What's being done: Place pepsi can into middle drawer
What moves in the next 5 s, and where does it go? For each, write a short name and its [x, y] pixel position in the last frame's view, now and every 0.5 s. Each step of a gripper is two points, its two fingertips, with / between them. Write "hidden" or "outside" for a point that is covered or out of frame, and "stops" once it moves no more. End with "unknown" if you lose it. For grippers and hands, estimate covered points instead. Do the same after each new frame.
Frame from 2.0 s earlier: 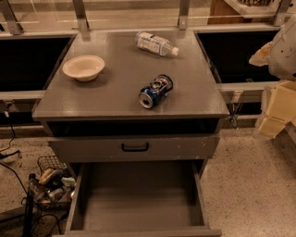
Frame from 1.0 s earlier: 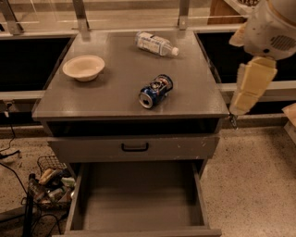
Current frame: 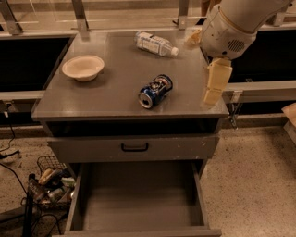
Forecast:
robot gripper with yellow fingers: [206, 106]/[186, 45] [205, 105]/[185, 44] [203, 100]/[182, 42] [189, 92]/[165, 38] [181, 87]/[156, 35] [177, 90]/[156, 41] [173, 93]/[160, 46] [171, 92]/[159, 48] [169, 93]/[161, 50] [169, 93]/[163, 53] [168, 94]/[165, 55]

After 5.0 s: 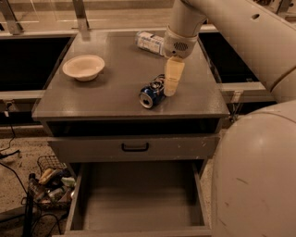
robot gripper with yellow fingers: [168, 94]/[165, 55] [169, 95]/[165, 55] [171, 97]/[168, 57] [173, 100]/[171, 60] [170, 100]/[168, 61] [164, 99]/[163, 61] [158, 98]/[158, 60] [156, 99]/[154, 62] [153, 100]/[150, 65] [154, 102]/[145, 66] [154, 102]/[142, 67]

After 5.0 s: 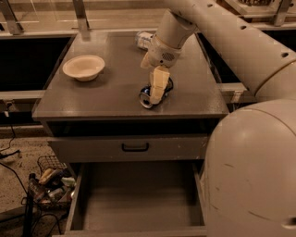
blue pepsi can: [156, 91] [156, 91] [156, 91] [156, 91] [155, 90] [154, 90] [154, 90] [154, 84] [156, 73] [162, 66] [175, 74]
robot gripper with yellow fingers: [154, 102]/[142, 67] [159, 104]/[145, 69] [161, 106]/[144, 70] [158, 104]/[145, 77] [155, 101]/[146, 82] [153, 98]/[147, 83] [153, 98]/[147, 83] [153, 93]/[147, 77] [155, 84]/[149, 66] [160, 78]/[154, 59] [171, 87]/[167, 65]

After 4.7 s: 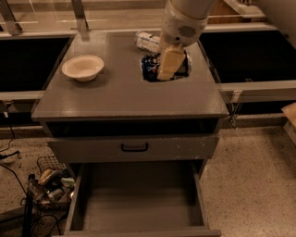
blue pepsi can: [166, 66] [179, 79] [184, 87] [185, 94] [185, 100] [188, 114] [190, 128] [192, 140] [190, 144] [185, 150] [173, 158]
robot gripper with yellow fingers: [163, 79]/[158, 58] [175, 92]/[171, 69] [179, 100]/[176, 76] [179, 106]/[177, 82] [179, 112]/[178, 88] [183, 126]/[181, 102] [186, 140]/[183, 116] [187, 151]/[185, 128] [186, 156]/[183, 132] [181, 161]/[178, 139] [169, 169]/[166, 147]

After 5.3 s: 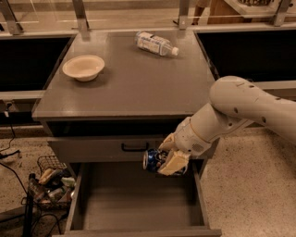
blue pepsi can: [166, 162] [163, 166] [161, 172] [159, 178] [158, 181] [159, 182] [159, 184] [155, 189] [154, 191] [153, 193] [154, 195]
robot gripper with yellow fingers: [162, 173]/[159, 152] [160, 177]/[157, 156] [157, 182]/[155, 162] [154, 188]/[153, 168] [153, 190]/[152, 170] [154, 192]/[153, 173] [154, 193]/[154, 175] [150, 197]/[150, 180] [149, 200]/[149, 182] [148, 201]/[149, 184] [149, 203]/[150, 186]

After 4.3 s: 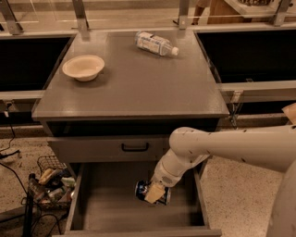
blue pepsi can: [153, 193] [154, 195] [154, 197] [156, 199] [159, 201] [160, 204] [160, 206] stops
robot gripper with yellow fingers: [148, 201]/[149, 184] [149, 203]/[150, 186] [149, 204]/[151, 188] [150, 206]/[153, 189] [154, 209]/[156, 192] [155, 211]/[157, 195] [154, 213]/[157, 197] stops

